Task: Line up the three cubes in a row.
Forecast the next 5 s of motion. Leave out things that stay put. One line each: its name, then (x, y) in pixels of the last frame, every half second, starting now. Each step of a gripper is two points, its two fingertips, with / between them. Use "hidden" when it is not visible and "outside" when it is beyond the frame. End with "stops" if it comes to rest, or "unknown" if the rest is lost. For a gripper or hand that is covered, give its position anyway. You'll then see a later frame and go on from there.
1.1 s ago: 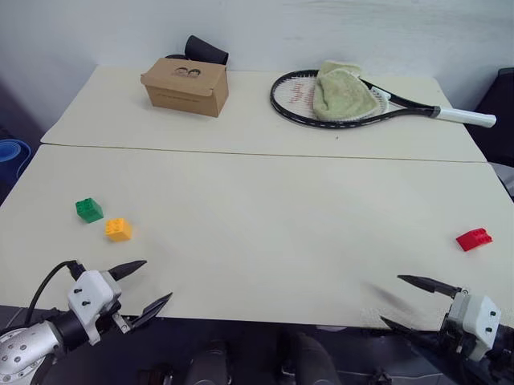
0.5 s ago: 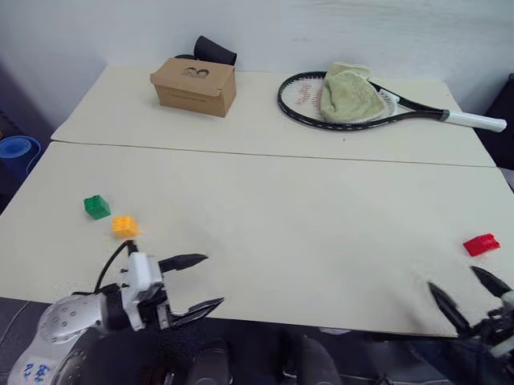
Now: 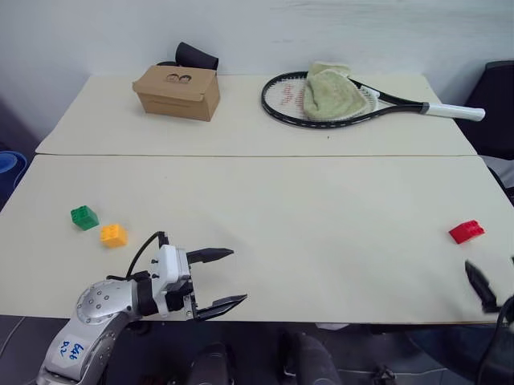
red toy brick: (467, 232) (474, 237) (473, 236) (430, 234) (341, 234) (331, 247) stops
green toy brick: (84, 217) (91, 214) (90, 214) (88, 215) (85, 217) (83, 218) (79, 220) (79, 219) (79, 219) (79, 219) (79, 205)
left gripper: (234, 252)/(247, 295) (235, 250)/(248, 295) (235, 250)/(248, 295) (233, 251)/(246, 296) (229, 254)/(241, 298) (219, 255)/(232, 297) (155, 261)/(181, 290) (120, 242)/(144, 256) (85, 222)/(107, 223) (65, 210)/(85, 206) (72, 196)/(85, 199)
right gripper: (511, 257)/(466, 260) (491, 223)/(454, 230) (479, 222)/(451, 228) (433, 226)/(415, 236) (338, 223)/(331, 244) (329, 230)/(327, 254) (346, 199)/(344, 240) (342, 200)/(338, 243) (338, 201)/(331, 246) (335, 201)/(326, 247) (337, 198)/(326, 245)

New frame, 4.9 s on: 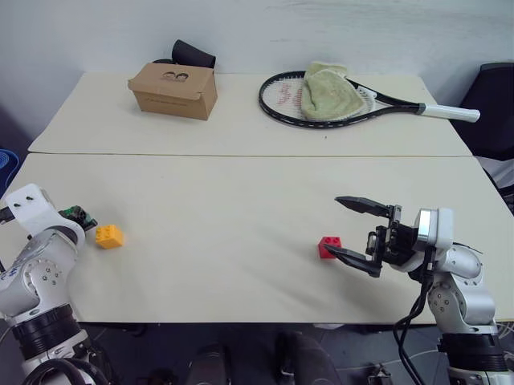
green toy brick: (76, 218) (92, 151) (264, 237) (278, 245) (276, 243) (271, 243) (272, 243) (270, 244) stops
yellow toy brick: (109, 237) (113, 233) (112, 234) (112, 234) (112, 234) (104, 238) (105, 237) (102, 240) (115, 240) (182, 243) (207, 241)
left gripper: (69, 209)/(82, 211) (84, 141)/(99, 149) (268, 225)/(270, 244) (283, 234)/(284, 251) (278, 219)/(278, 249) (102, 221)/(132, 249) (25, 277)/(67, 280) (64, 254)/(98, 251) (104, 239)/(127, 238) (182, 236)/(189, 250) (212, 231)/(212, 254)
right gripper: (334, 198)/(324, 245) (347, 197)/(336, 244) (373, 229)/(365, 274) (369, 238)/(357, 284) (363, 225)/(351, 271) (333, 217)/(324, 263) (322, 215)/(314, 262) (323, 222)/(317, 269) (326, 227)/(320, 274) (337, 223)/(328, 269) (343, 224)/(333, 270)

